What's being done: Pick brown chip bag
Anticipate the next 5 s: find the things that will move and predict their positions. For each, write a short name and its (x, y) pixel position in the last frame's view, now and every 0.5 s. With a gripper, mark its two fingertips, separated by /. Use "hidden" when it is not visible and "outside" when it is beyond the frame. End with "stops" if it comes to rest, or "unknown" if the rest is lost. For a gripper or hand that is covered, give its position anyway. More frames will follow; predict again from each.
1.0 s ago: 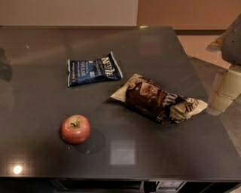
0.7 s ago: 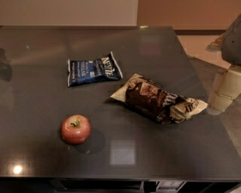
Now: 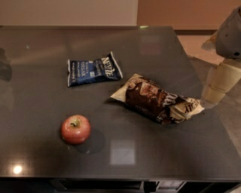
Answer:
brown chip bag: (158, 101) (158, 101) (158, 101) (158, 101) (158, 101) (158, 101) (159, 99) (160, 95) (163, 90) (165, 79) (166, 71)
robot gripper: (206, 106)/(203, 47) (194, 102)/(194, 50) (180, 103)/(183, 56) (172, 108)/(176, 65) (163, 113)/(168, 74) (158, 114)/(164, 85) (157, 110)/(162, 92) (160, 103)/(163, 93) (165, 93)/(166, 87) (167, 83)/(169, 77) (169, 75)/(171, 69)

